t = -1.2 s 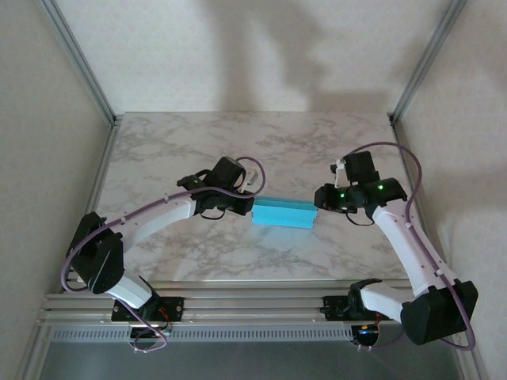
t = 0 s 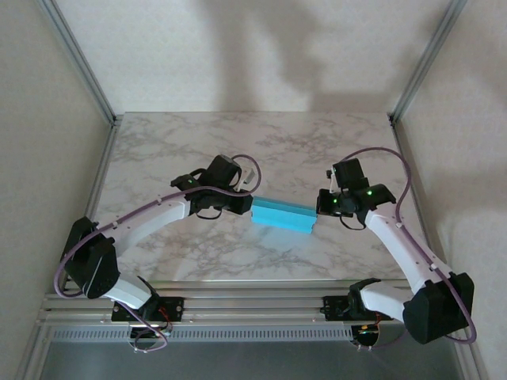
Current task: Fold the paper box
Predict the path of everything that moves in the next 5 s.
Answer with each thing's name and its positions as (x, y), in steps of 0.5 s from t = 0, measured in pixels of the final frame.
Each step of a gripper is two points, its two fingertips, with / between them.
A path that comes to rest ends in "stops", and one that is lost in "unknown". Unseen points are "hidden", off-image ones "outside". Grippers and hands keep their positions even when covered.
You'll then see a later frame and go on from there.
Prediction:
robot's left gripper: (247, 202)/(250, 203) (248, 187)/(251, 188) (255, 193)/(258, 193) (253, 202)/(255, 202) (253, 202)/(254, 203) (253, 200)/(255, 201) (253, 200)/(255, 201) (254, 202)/(257, 202) (255, 201)/(257, 202) (253, 199)/(258, 200) (237, 180)/(245, 182)
robot's right gripper: (320, 205)/(320, 206) (314, 203)/(314, 203) (314, 208)/(314, 208) (313, 213)/(313, 213) (313, 213)/(313, 213) (313, 210)/(313, 210) (312, 210)/(313, 210) (290, 204)/(314, 198) (282, 217)/(304, 203) (281, 224)/(298, 211) (283, 226)/(297, 217)

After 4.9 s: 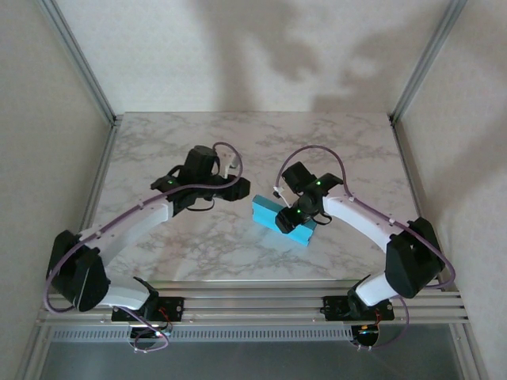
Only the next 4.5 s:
blue paper box: (284, 220) (285, 220) (284, 208) (275, 198) stops
robot's left gripper: (243, 185)/(250, 187) (214, 177)/(235, 180) (203, 177)/(223, 180) (189, 175)/(211, 178) (190, 177)/(212, 179) (180, 172)/(205, 171) (158, 180)/(186, 177) (137, 186)/(165, 180) (134, 184)/(161, 177) (135, 182)/(162, 177)
robot's right gripper: (283, 226)/(298, 216) (284, 225)/(293, 218) (284, 205)/(290, 199) (274, 200)/(280, 191) (255, 213)/(265, 198) (247, 211)/(271, 193) (298, 184)/(327, 182) (337, 186)/(365, 191) (340, 188)/(368, 192) (330, 186)/(357, 188)

